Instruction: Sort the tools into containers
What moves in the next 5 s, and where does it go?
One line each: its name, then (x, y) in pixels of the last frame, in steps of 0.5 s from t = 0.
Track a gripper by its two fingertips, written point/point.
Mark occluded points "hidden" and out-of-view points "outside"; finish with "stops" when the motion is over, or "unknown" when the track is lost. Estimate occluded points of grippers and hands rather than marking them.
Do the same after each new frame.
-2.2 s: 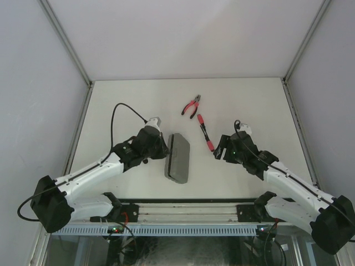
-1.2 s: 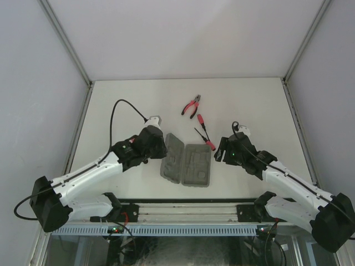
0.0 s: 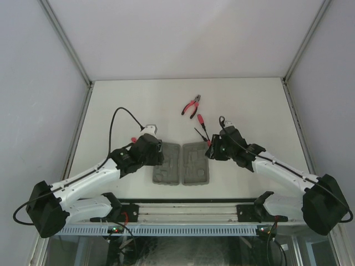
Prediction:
grey plastic tool case: (181, 163) (181, 165) (184, 166) (187, 165) (189, 162) stops
robot's left gripper: (153, 157)/(163, 157) (153, 163)/(162, 163) (158, 165)/(166, 166) (162, 168)/(169, 168) (161, 162)/(172, 163) (155, 158)/(167, 158) (157, 169)/(170, 168) (162, 170)/(174, 170) (156, 164)/(169, 164) (149, 155)/(162, 154) (139, 147)/(153, 147)
robot's right gripper: (206, 154)/(211, 155) (207, 163)/(210, 163) (209, 166)/(211, 166) (213, 164)/(215, 164) (212, 156)/(219, 157) (215, 153)/(224, 153) (217, 158)/(226, 158) (217, 158)/(225, 158) (221, 149)/(230, 151) (223, 146)/(233, 147) (221, 138)/(231, 138)

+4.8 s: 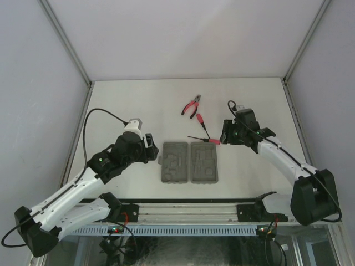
robot's left gripper: (143, 150)/(157, 149) (133, 146)/(148, 146) (131, 145)/(146, 145) stops
robot's right gripper: (221, 140)/(230, 140) (221, 140)/(230, 138) (216, 141)/(224, 138) (213, 142)/(221, 138) (211, 141)/(218, 138) (210, 138)/(217, 135) (207, 136)/(212, 133) (205, 137)/(209, 134) (206, 136)/(208, 134) (206, 135)/(208, 134) (209, 134)/(211, 132)

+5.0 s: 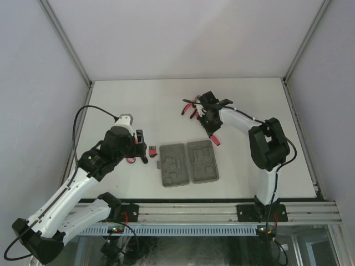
red-handled screwdriver: (211, 136) (228, 143) (229, 150) (221, 154) (204, 155) (191, 153) (187, 151) (186, 150) (185, 151) (182, 152) (179, 149)
robot's left gripper: (130, 146)/(145, 146) (132, 149)/(146, 148) (136, 149)/(151, 148) (152, 155)/(166, 157) (164, 154)/(176, 157) (175, 156)/(184, 161) (181, 159)/(187, 163) (184, 161)/(186, 162) (184, 161)/(186, 162) (179, 163)/(181, 164) (174, 161)/(176, 163)
robot's right gripper: (210, 134)/(211, 133) (227, 139)/(229, 139) (228, 147)/(230, 148) (222, 150)/(224, 150) (200, 157)/(202, 157) (190, 150)/(191, 150) (185, 149)/(186, 149) (184, 149)/(185, 149) (185, 149)/(186, 149) (191, 147)/(196, 146) (211, 142)/(218, 139)

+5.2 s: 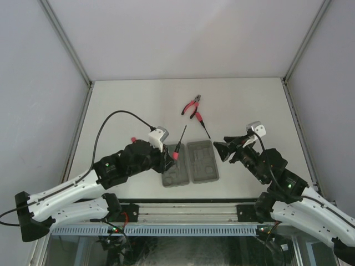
red-handled screwdriver: (178, 148) (174, 148) (174, 150) (177, 154) (182, 160) (184, 162) (185, 161) (186, 155) (188, 151) (187, 149) (190, 147)
robot's left gripper: (173, 159)/(175, 160) (169, 159)/(171, 161) (168, 159)/(170, 161) (172, 165)/(174, 167) (175, 169)/(177, 171) (176, 171)/(178, 173) (172, 165)/(181, 176) (150, 147)/(166, 155) (141, 143)/(158, 148) (142, 140)/(158, 144) (146, 141)/(162, 146)
robot's right gripper: (214, 142)/(223, 137) (206, 150)/(214, 140) (190, 156)/(195, 140) (187, 160)/(184, 143) (187, 165)/(181, 153) (185, 160)/(182, 156) (186, 160)/(185, 158) (187, 154)/(187, 152) (188, 156)/(189, 154) (182, 155)/(183, 154) (192, 149)/(194, 149)

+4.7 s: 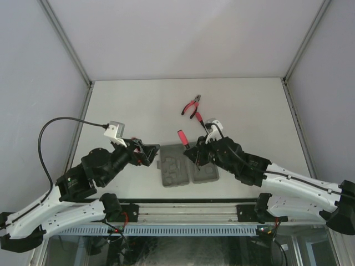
red-handled screwdriver: (187, 147) (192, 147) (187, 144) (178, 148) (176, 150) (176, 151) (175, 153) (174, 157) (173, 158) (174, 162) (173, 164)
robot's left gripper: (143, 140)/(159, 145) (148, 141)/(164, 146) (157, 141)/(171, 146) (165, 141)/(175, 145) (168, 141)/(174, 143) (170, 142)/(172, 143) (164, 140)/(171, 143) (166, 141)/(168, 142) (165, 142)/(167, 143) (169, 146)/(171, 146) (171, 147)/(173, 148)
robot's right gripper: (185, 151)/(187, 151) (190, 152)/(192, 152) (182, 147)/(183, 147) (173, 153)/(174, 152) (172, 156)/(173, 155) (171, 157)/(172, 156) (171, 159)/(172, 158) (170, 163)/(171, 161) (170, 164)/(176, 158) stops

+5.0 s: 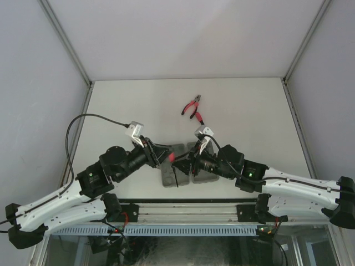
red-handled screwdriver: (173, 164) (173, 166) (174, 166) (174, 166) (175, 165) (180, 164) (188, 161) (192, 163) stops
robot's left gripper: (171, 147)/(173, 148) (172, 149)/(175, 150) (173, 150)/(175, 151) (172, 149)/(174, 150) (170, 149)/(175, 151) (163, 148)/(175, 153) (154, 147)/(169, 150) (144, 151)/(161, 149) (136, 151)/(155, 148) (131, 147)/(150, 144) (127, 142)/(145, 138)
robot's right gripper: (172, 162)/(175, 158) (172, 161)/(176, 157) (172, 156)/(176, 152) (171, 156)/(173, 154) (172, 155)/(174, 153) (177, 154)/(180, 152) (187, 150)/(190, 149) (192, 153)/(195, 152) stops

